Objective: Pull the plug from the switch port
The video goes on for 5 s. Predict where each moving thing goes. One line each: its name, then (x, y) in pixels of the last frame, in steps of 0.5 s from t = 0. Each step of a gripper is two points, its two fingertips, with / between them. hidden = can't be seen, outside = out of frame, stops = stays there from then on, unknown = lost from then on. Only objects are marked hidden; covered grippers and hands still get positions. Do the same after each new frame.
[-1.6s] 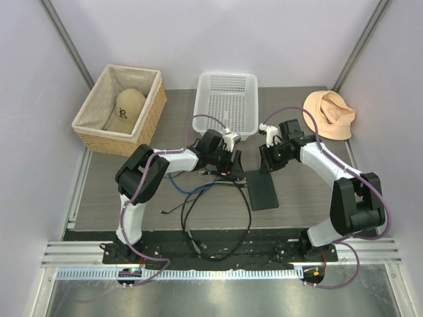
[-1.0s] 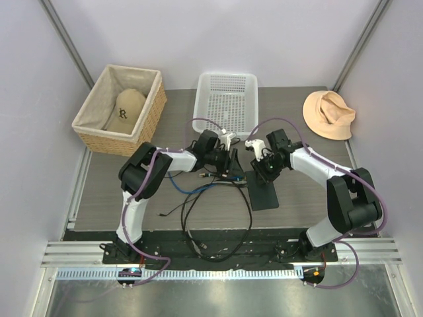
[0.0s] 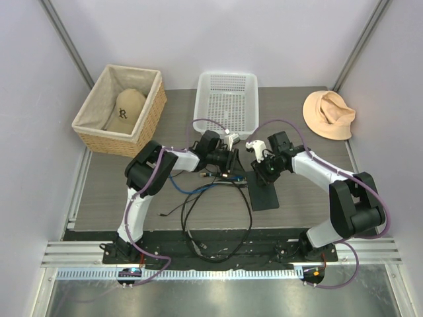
blue ethernet cable: (197, 185) (197, 185) (197, 185) (197, 185) (194, 186) (192, 186) (191, 186) (188, 187) (155, 185) (141, 184) (139, 185)
robot's left gripper: (244, 175)/(247, 175) (243, 175)/(245, 175) (244, 175)/(245, 175) (241, 176)/(242, 176) (231, 173)/(235, 177) (172, 159)/(183, 166) (159, 180)/(170, 183) (162, 182)/(165, 183) (138, 165)/(138, 165) (122, 152)/(127, 158) (178, 130)/(187, 138)

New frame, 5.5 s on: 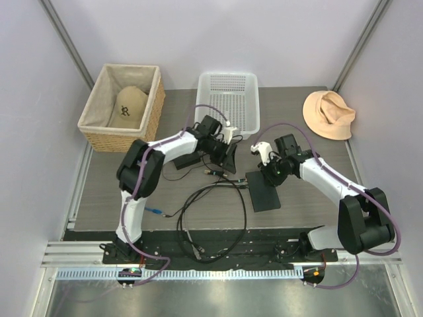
robot's left gripper: (230, 169)/(236, 172) (242, 172)/(248, 175) (242, 176)/(247, 179) (242, 177)/(246, 180) (244, 178)/(248, 180) (244, 179)/(247, 181) (244, 179)/(246, 180) (247, 177)/(248, 178) (245, 178)/(246, 179) (244, 178)/(245, 178) (241, 177)/(242, 178)

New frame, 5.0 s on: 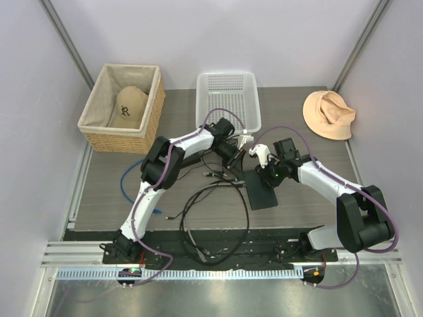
black network switch: (260, 189) (258, 189) (253, 191) (251, 192) stops
black ethernet cable: (215, 219) (215, 220) (213, 224) (213, 224) (212, 224) (212, 224) (212, 224) (210, 217) (190, 197) stops
grey ethernet cable: (198, 213) (197, 213) (194, 219) stops
robot's left gripper: (241, 177)/(242, 178) (239, 178)/(240, 179) (231, 183)/(232, 184) (229, 180)/(230, 180) (229, 181)/(230, 182) (229, 182)/(230, 183) (227, 180)/(228, 181) (209, 165)/(210, 166) (170, 137)/(171, 139) (151, 136)/(155, 143) (199, 173)/(208, 183)
robot's right gripper: (263, 185)/(266, 182) (263, 185)/(265, 181) (262, 185)/(265, 181) (264, 187)/(266, 185) (251, 179)/(252, 178) (246, 188)/(246, 188) (245, 188)/(246, 188) (246, 188)/(246, 188) (246, 188)/(246, 187) (246, 188)/(246, 187) (250, 183)/(251, 182)

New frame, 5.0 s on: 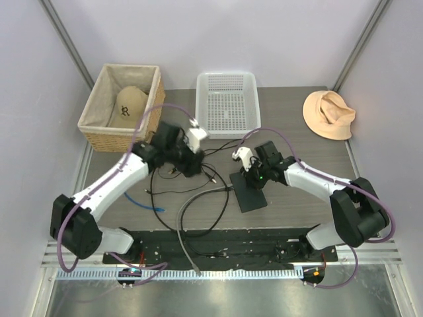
black ethernet cable: (189, 197) (189, 197) (183, 192) (168, 187) (162, 187) stops
grey ethernet cable: (191, 221) (191, 221) (190, 219) (179, 209) (173, 203) stops
black ethernet cable: (196, 221) (196, 221) (196, 220) (186, 215) (193, 216) stops
robot's left gripper: (192, 161)/(201, 171) (221, 197)/(231, 209) (230, 199)/(231, 200) (183, 170)/(184, 171) (184, 172)/(191, 180) (221, 167)/(228, 169) (225, 172)/(231, 174) (226, 179)/(232, 181) (228, 181)/(234, 183) (232, 182)/(236, 183) (232, 183)/(235, 184)
robot's right gripper: (248, 185)/(249, 185) (254, 179)/(254, 179) (256, 182)/(256, 181) (258, 181)/(259, 181) (260, 181)/(260, 181) (262, 184)/(263, 184) (260, 181)/(260, 180) (254, 178)/(255, 178) (253, 184)/(254, 183) stops

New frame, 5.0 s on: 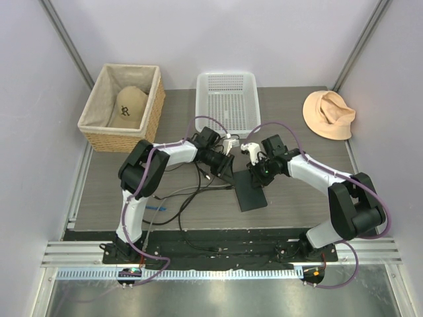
grey ethernet cable: (173, 203) (173, 203) (173, 204) (172, 205) (171, 204) (155, 192) (143, 185) stops
robot's left gripper: (232, 183)/(235, 184) (232, 183)/(234, 184) (232, 184)/(233, 185) (231, 184)/(232, 185) (228, 184)/(229, 185) (207, 172)/(208, 173) (172, 152)/(173, 154) (196, 138)/(202, 144) (222, 179)/(227, 182) (227, 182)/(233, 184) (230, 187)/(233, 188)

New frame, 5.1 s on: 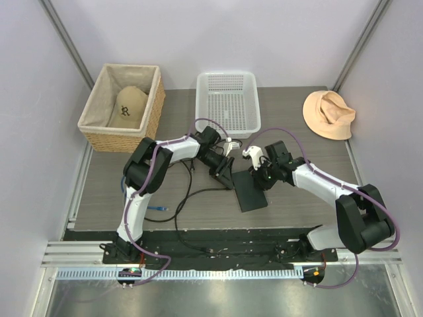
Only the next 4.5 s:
black ethernet cable: (159, 186) (159, 186) (159, 186) (159, 186) (159, 186) (157, 186) (146, 176) (155, 185) stops
black ethernet cable: (190, 217) (190, 217) (190, 218) (190, 218) (190, 217) (179, 220) (153, 175) (142, 184) stops
robot's left gripper: (230, 187)/(233, 188) (231, 187)/(234, 188) (232, 188)/(233, 188) (232, 188)/(233, 189) (232, 186)/(233, 187) (212, 190)/(212, 191) (168, 134)/(169, 135) (158, 126)/(174, 142) (123, 67)/(155, 76) (141, 107)/(167, 115)
robot's right gripper: (255, 187)/(256, 186) (255, 186)/(256, 185) (255, 186)/(256, 185) (255, 186)/(256, 184) (255, 186)/(256, 184) (254, 185)/(256, 184) (254, 185)/(255, 183) (258, 182)/(263, 177) (288, 110)/(313, 105) (290, 105)/(317, 104)

